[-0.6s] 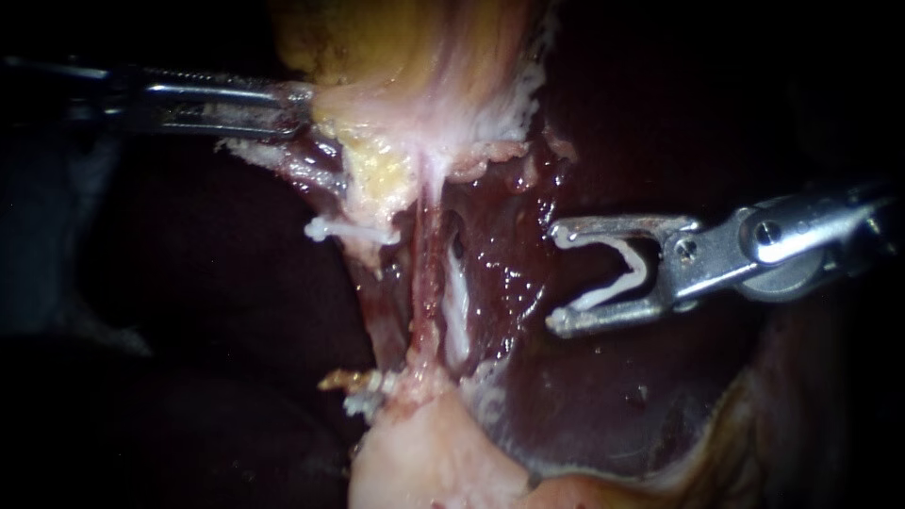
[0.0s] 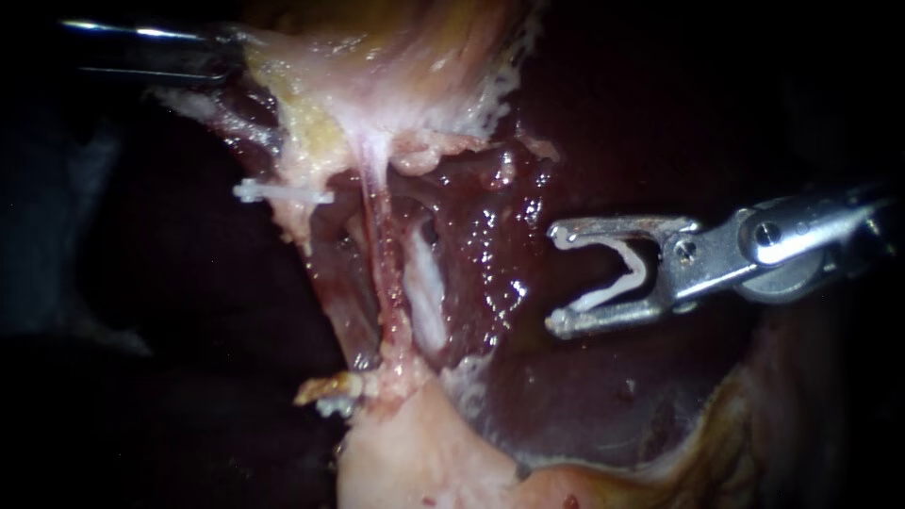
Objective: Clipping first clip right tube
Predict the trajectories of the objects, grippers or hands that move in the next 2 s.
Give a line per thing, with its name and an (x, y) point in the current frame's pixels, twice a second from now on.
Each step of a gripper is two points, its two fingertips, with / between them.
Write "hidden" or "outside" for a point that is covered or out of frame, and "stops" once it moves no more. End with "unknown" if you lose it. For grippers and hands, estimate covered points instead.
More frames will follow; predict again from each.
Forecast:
white surgical clip: (607, 273) (529, 308) (441, 335) (404, 343) (386, 370)
right gripper: (552, 233)/(549, 324) (479, 276)/(470, 361) (397, 303)/(387, 383) (359, 312)/(347, 387) (337, 342)/(331, 420)

